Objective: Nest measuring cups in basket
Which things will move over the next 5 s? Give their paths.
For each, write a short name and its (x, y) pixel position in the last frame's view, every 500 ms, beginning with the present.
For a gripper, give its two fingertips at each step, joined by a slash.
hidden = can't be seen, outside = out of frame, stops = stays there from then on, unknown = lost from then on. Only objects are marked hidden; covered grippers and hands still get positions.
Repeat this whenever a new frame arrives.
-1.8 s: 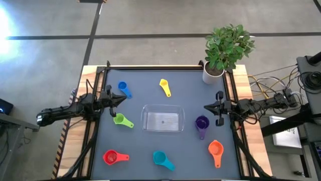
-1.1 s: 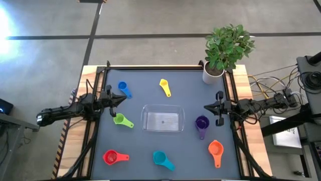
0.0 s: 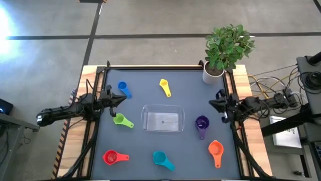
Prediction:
orange measuring cup: (216, 152) (216, 152) (216, 152) (216, 152) (216, 152) (213, 149) (211, 145) (208, 134) (205, 124) (203, 127) (202, 127)
robot's right gripper: (206, 103)/(206, 103) (205, 105)/(205, 105) (205, 120)/(205, 120) (212, 137)/(212, 137) (216, 144)/(217, 138) (218, 143)/(219, 138) (217, 141)/(217, 140) (209, 123)/(209, 122) (207, 115)/(207, 115) (206, 117)/(207, 114) (203, 116)/(204, 112)

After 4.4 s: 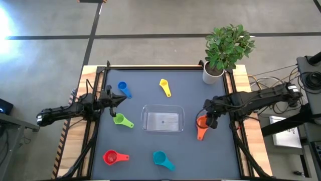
red measuring cup: (115, 157) (115, 157) (115, 157) (115, 157) (115, 157) (115, 157) (115, 157) (115, 157) (115, 157) (120, 155) (132, 144)
robot's left gripper: (127, 97)/(127, 97) (127, 97)/(127, 97) (127, 97)/(127, 97) (125, 95)/(125, 95) (123, 92)/(123, 92) (128, 107)/(128, 107) (122, 130)/(122, 131) (111, 141)/(115, 147) (108, 148)/(111, 152) (111, 150)/(112, 152) (118, 140)/(118, 140)
robot's right gripper: (206, 116)/(206, 114) (204, 116)/(205, 112) (198, 124)/(198, 119) (197, 125)/(196, 121) (197, 126)/(196, 122) (197, 126)/(196, 122) stops

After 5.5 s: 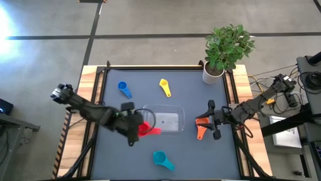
red measuring cup: (147, 130) (162, 117) (171, 114) (172, 111) (173, 110) (174, 110) (174, 110) (174, 110) (174, 110) (176, 106) (186, 108)
robot's left gripper: (142, 121)/(142, 121) (156, 109)/(156, 109) (164, 105)/(164, 105) (166, 102)/(166, 102) (166, 103)/(166, 103) (166, 103)/(166, 103) (166, 103)/(166, 103) (166, 102)/(166, 102) (167, 101)/(167, 101) (166, 96)/(167, 100) (158, 91)/(161, 96)
robot's right gripper: (197, 124)/(196, 118) (187, 119)/(189, 111) (180, 116)/(181, 107) (175, 114)/(177, 105) (174, 110)/(175, 103) (176, 109)/(177, 105) (175, 112)/(177, 108) (175, 112)/(176, 107) (175, 111)/(176, 107) (177, 109)/(179, 105) (189, 111)/(191, 107)

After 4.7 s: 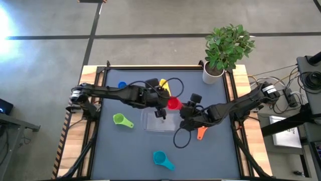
red measuring cup: (177, 105) (193, 110) (202, 118) (203, 121) (204, 124) (205, 125) stops
robot's left gripper: (164, 93)/(166, 98) (157, 93)/(160, 99) (156, 96)/(159, 101) (156, 96)/(159, 101) (156, 96)/(159, 101) (158, 98)/(160, 103) (158, 100)/(160, 105) stops
robot's right gripper: (180, 108)/(182, 104) (195, 116)/(198, 112) (204, 124)/(207, 121) (206, 126)/(209, 124) (205, 130)/(211, 126) (201, 130)/(205, 124) (205, 123)/(205, 123) (202, 120)/(202, 120) (201, 120)/(201, 120) (201, 123)/(201, 123) (198, 121)/(198, 121)

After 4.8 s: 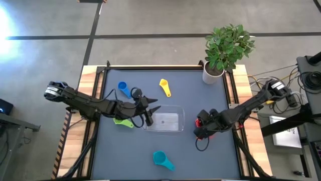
teal measuring cup: (163, 160) (163, 160) (163, 160) (163, 160) (163, 160) (163, 160) (163, 160) (163, 159) (162, 159) (164, 155) (185, 137)
robot's left gripper: (158, 100)/(161, 106) (158, 101)/(161, 106) (158, 101)/(161, 106) (160, 106)/(162, 111) (155, 118)/(155, 123) (153, 120)/(154, 127) (154, 123)/(155, 129) (154, 123)/(155, 129) (154, 123)/(154, 129) (154, 123)/(155, 129) (154, 120)/(155, 126)
robot's right gripper: (199, 124)/(199, 124) (198, 120)/(198, 120) (198, 121)/(198, 121) (189, 125)/(189, 124) (185, 140)/(185, 140) (175, 158)/(175, 151) (170, 166)/(172, 154) (167, 167)/(169, 156) (167, 162)/(169, 155) (170, 159)/(171, 155) (191, 143)/(193, 140)

